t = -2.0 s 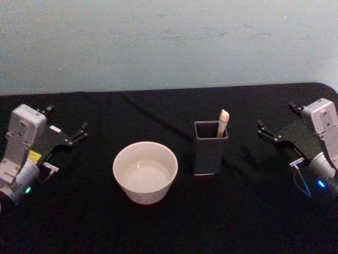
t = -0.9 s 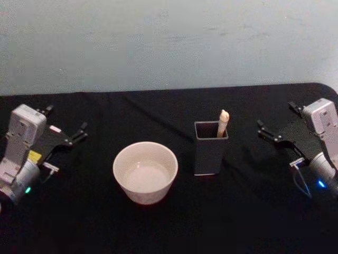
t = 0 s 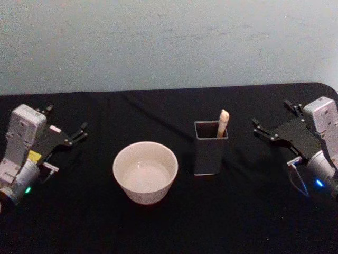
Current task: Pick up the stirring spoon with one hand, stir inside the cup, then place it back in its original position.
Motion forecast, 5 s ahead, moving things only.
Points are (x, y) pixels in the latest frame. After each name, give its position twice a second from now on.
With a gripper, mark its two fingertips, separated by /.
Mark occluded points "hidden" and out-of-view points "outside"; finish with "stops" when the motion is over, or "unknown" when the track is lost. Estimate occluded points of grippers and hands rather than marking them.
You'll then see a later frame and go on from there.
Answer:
metal spoon with beige handle: (218, 140) (218, 140) (218, 140) (218, 140) (218, 140) (218, 140) (218, 137) (217, 133) (214, 120) (207, 94) (181, 95)
robot's right gripper: (257, 121)/(288, 104) (227, 121)/(254, 103) (209, 120)/(235, 104) (201, 123)/(227, 107) (203, 122)/(230, 107) (204, 122)/(229, 108) (209, 118)/(223, 110) (214, 116)/(220, 113) (214, 90)/(220, 87) (219, 49)/(225, 46) (180, 62)/(185, 57)

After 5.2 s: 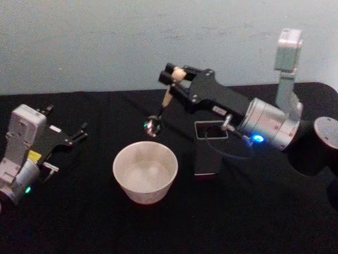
metal spoon with beige handle: (165, 102) (157, 121) (149, 141) (145, 151) (148, 153) (149, 156) (136, 166) (142, 156) (152, 149) (160, 159) (148, 162)
robot's right gripper: (164, 75)/(168, 69) (144, 114)/(148, 108) (140, 122)/(143, 115) (134, 131)/(138, 125) (136, 136)/(139, 129) (145, 137)/(148, 130) (127, 148)/(130, 141) (131, 131)/(135, 124) (142, 130)/(146, 123) (150, 140)/(153, 133) (140, 146)/(143, 139)

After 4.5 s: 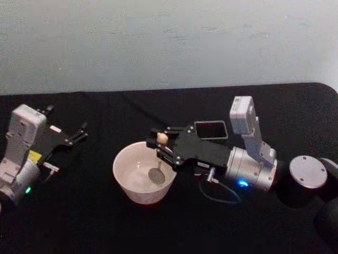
metal spoon with beige handle: (160, 159) (148, 162) (144, 158) (150, 148) (158, 153) (149, 162) (142, 157) (149, 150) (156, 150) (158, 160) (146, 166)
robot's right gripper: (150, 140)/(153, 133) (140, 146)/(143, 139) (131, 137)/(134, 130) (140, 128)/(144, 121) (149, 134)/(153, 128) (140, 147)/(143, 140) (129, 136)/(133, 130) (141, 130)/(145, 124) (146, 131)/(150, 124) (152, 141)/(156, 134) (134, 150)/(137, 143)

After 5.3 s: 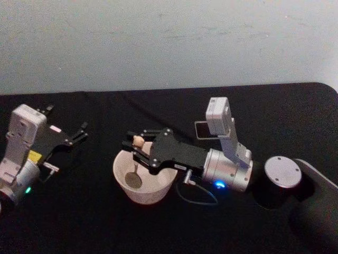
metal spoon with beige handle: (136, 162) (143, 152) (146, 146) (151, 129) (169, 104) (187, 109) (205, 114) (215, 120) (213, 127) (211, 135) (211, 141)
robot's right gripper: (126, 143)/(129, 136) (132, 131)/(136, 125) (137, 129)/(141, 123) (140, 111)/(144, 104) (169, 75)/(174, 68) (202, 78)/(208, 71) (215, 82)/(221, 77) (210, 95)/(216, 90) (207, 106)/(213, 102) (207, 115)/(213, 111) (207, 116)/(213, 112)

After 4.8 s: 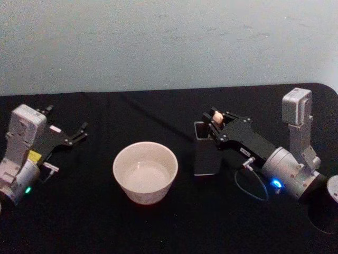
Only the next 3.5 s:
robot's right gripper: (207, 116)/(213, 112) (204, 117)/(214, 110) (198, 120)/(220, 106) (213, 85)/(243, 70) (231, 115)/(261, 103) (228, 132)/(256, 121) stops

